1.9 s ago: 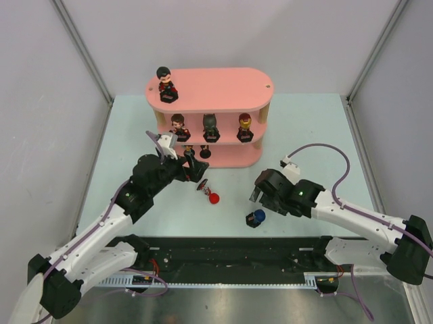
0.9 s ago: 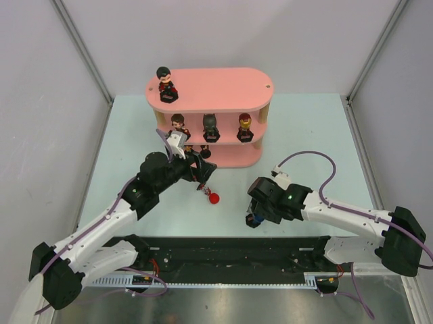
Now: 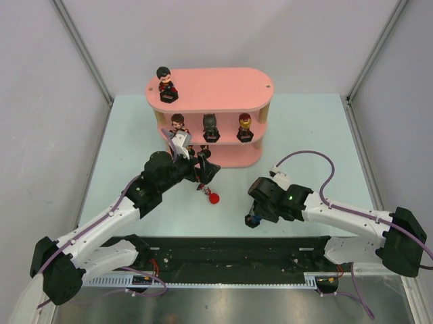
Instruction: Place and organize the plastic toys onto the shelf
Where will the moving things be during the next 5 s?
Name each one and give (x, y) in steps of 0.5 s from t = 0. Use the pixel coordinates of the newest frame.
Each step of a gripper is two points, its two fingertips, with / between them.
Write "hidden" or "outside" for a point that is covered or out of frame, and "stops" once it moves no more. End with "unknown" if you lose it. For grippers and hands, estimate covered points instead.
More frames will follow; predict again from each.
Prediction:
blue Captain America figure: (254, 218) (249, 217) (244, 216) stops
robot's left gripper: (201, 160)/(219, 167) (201, 159)/(219, 166) (198, 159)/(217, 166) (197, 160)/(216, 167) (197, 160)/(215, 167) (195, 158)/(213, 167) (230, 185)/(240, 205) (236, 193)/(245, 214) (239, 197)/(247, 216) (247, 198)/(251, 209) (248, 199)/(252, 208)
robot's right gripper: (252, 212)/(262, 216) (245, 210)/(255, 209) (236, 214)/(244, 208) (238, 214)/(246, 208) (233, 217)/(247, 205) (238, 180)/(256, 175) (262, 162)/(282, 164) (270, 163)/(291, 167) (273, 164)/(294, 168) stops

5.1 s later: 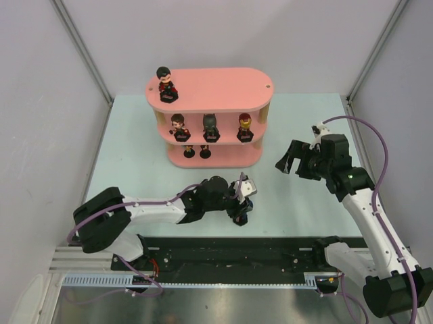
blue Captain America figure: (242, 214) (244, 198) (237, 153) (220, 111) (209, 85) (205, 79) (203, 79) (205, 82) (206, 82) (207, 84) (207, 86)
robot's left gripper: (248, 200)/(252, 209) (248, 187)/(252, 196) (233, 130)/(243, 136) (204, 100)/(216, 103) (192, 55)/(206, 55) (191, 60)/(205, 61) (189, 60)/(202, 61) (194, 64)/(207, 65) (195, 65)/(208, 66) stops
robot's right gripper: (277, 165)/(298, 169) (286, 160)/(307, 167) (297, 154)/(318, 166) (302, 156)/(324, 167) (307, 146)/(331, 156) (311, 152)/(333, 158) (303, 164)/(324, 168) (301, 156)/(323, 159) stops

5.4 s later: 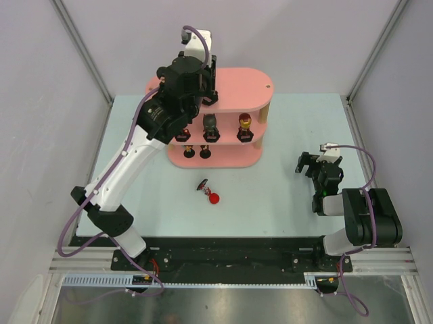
robot's left gripper: (197, 70)/(210, 71) (197, 73)/(209, 74) (196, 74)/(209, 76) (195, 73)/(208, 75) (191, 70)/(204, 71) (192, 70)/(205, 72) (192, 68)/(205, 70) (191, 69)/(207, 71) (189, 67)/(210, 71) (182, 58)/(210, 61) (138, 57)/(170, 59)

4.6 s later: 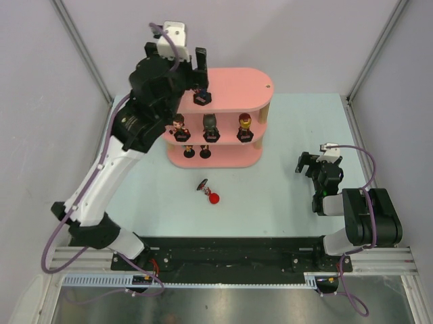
red-headed superhero figure: (208, 192) (208, 192) (208, 192) (208, 192) (208, 192) (208, 192) (208, 192) (208, 192) (208, 193) (218, 194) (235, 197)
robot's left gripper: (175, 56)/(204, 59) (136, 65)/(168, 67) (132, 71)/(163, 74) (139, 97)/(169, 101) (141, 112)/(170, 115) (139, 116)/(167, 119) (139, 117)/(168, 120) (140, 117)/(169, 121) (141, 118)/(170, 121) (138, 123)/(166, 126) (144, 128)/(172, 132)
robot's right gripper: (301, 156)/(323, 159) (301, 157)/(323, 159) (308, 137)/(330, 145) (281, 156)/(301, 162) (232, 192)/(252, 190) (216, 200)/(233, 196) (207, 200)/(221, 195) (208, 199)/(218, 195) (209, 199)/(216, 196) (214, 200)/(221, 196) (237, 196)/(246, 193)

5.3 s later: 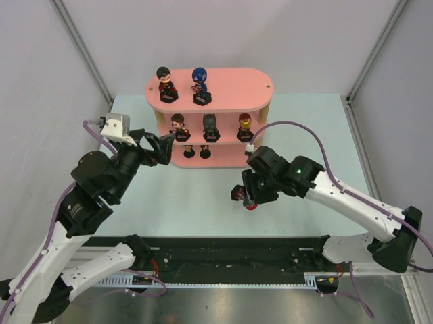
red-headed superhero figure: (244, 198) (249, 207) (254, 215) (257, 221) stops
robot's left gripper: (147, 129)/(174, 133) (148, 135)/(175, 139) (150, 139)/(176, 144) (151, 140)/(177, 144) (150, 140)/(177, 144) (150, 140)/(177, 144) (149, 141)/(175, 145) (148, 141)/(174, 145) (192, 156)/(215, 167) (228, 184)/(249, 198) (242, 192)/(262, 207)
robot's right gripper: (245, 204)/(255, 202) (257, 218)/(267, 214) (257, 223)/(266, 218) (258, 225)/(267, 219) (258, 224)/(267, 218) (256, 224)/(267, 216) (245, 222)/(265, 209) (238, 205)/(261, 196) (262, 177)/(286, 180) (276, 164)/(299, 170) (279, 165)/(301, 172)

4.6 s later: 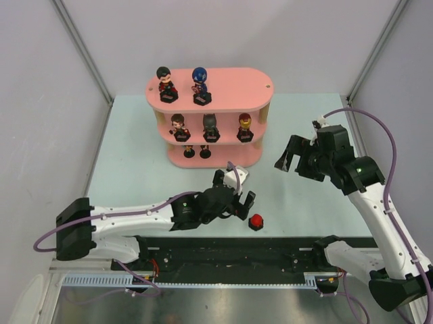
red-headed superhero figure: (256, 222) (256, 222) (256, 222) (256, 222) hidden hidden hidden (252, 213) (251, 215) (250, 219) (250, 220)
robot's left gripper: (232, 188)/(253, 202) (245, 195)/(264, 210) (247, 204)/(266, 219) (248, 211)/(263, 223) (251, 213)/(262, 222) (254, 217)/(261, 223) (256, 218)/(261, 225) (251, 209)/(254, 217) (249, 212)/(251, 220) stops

